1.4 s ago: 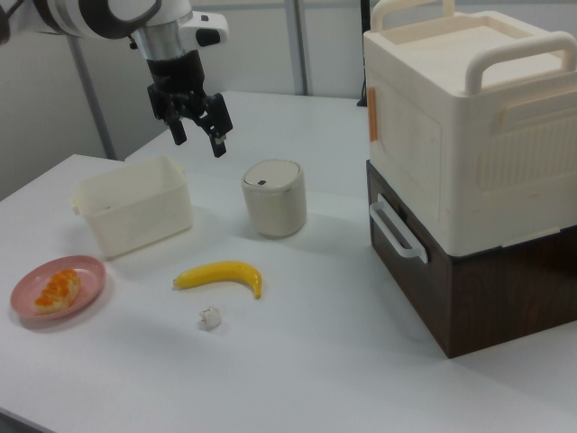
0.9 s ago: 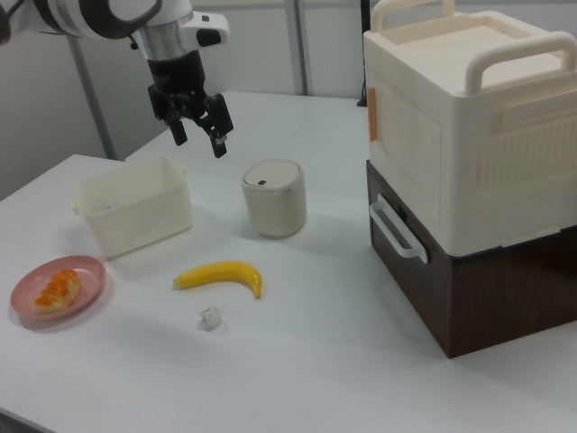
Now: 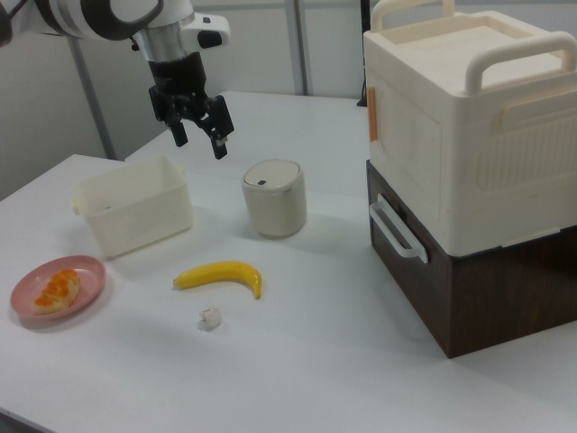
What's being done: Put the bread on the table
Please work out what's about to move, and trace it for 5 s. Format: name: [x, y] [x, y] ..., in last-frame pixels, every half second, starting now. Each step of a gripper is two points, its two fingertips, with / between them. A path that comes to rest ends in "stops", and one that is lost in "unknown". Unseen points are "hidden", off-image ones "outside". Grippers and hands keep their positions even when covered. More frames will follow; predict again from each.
gripper: [221, 157]/[186, 147] [221, 161]/[186, 150] [220, 164]/[184, 153] [187, 169]/[150, 161] [139, 192]/[100, 187] [105, 226]/[66, 224] [83, 256]/[43, 256] [71, 277]/[31, 277] [76, 291]/[35, 289] [77, 289]/[37, 287] [77, 299]/[37, 297]

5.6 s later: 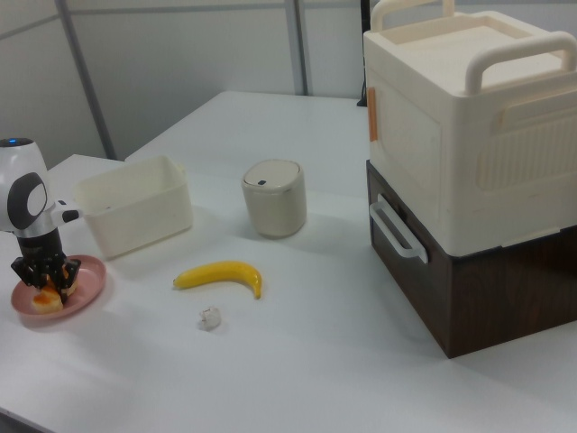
orange-topped bread roll: [54, 292] [70, 272] [135, 265] [205, 279] [265, 307] [287, 331] [286, 348] [289, 358] [291, 364] stops
gripper: [63, 301]/[49, 301] [76, 279]/[62, 278] [141, 268]/[128, 266] [216, 287]/[204, 283] [292, 332]/[280, 323] [294, 346]/[281, 336] [293, 363]/[278, 351] [304, 363]/[271, 336] [284, 303]/[251, 283] [228, 219]/[194, 210] [197, 181]/[163, 174]

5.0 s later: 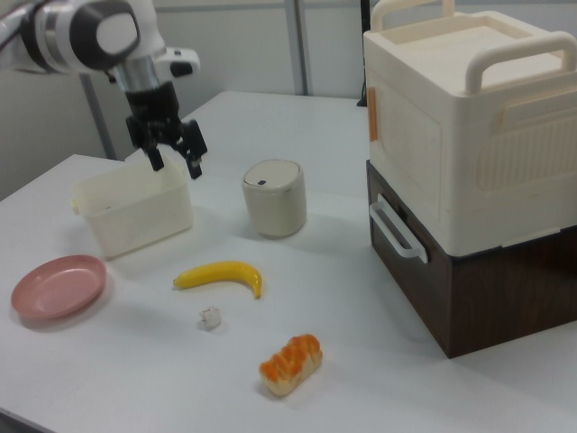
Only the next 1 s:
gripper: [197, 179]/[163, 172] [209, 165]/[177, 155] [206, 147]/[174, 138]

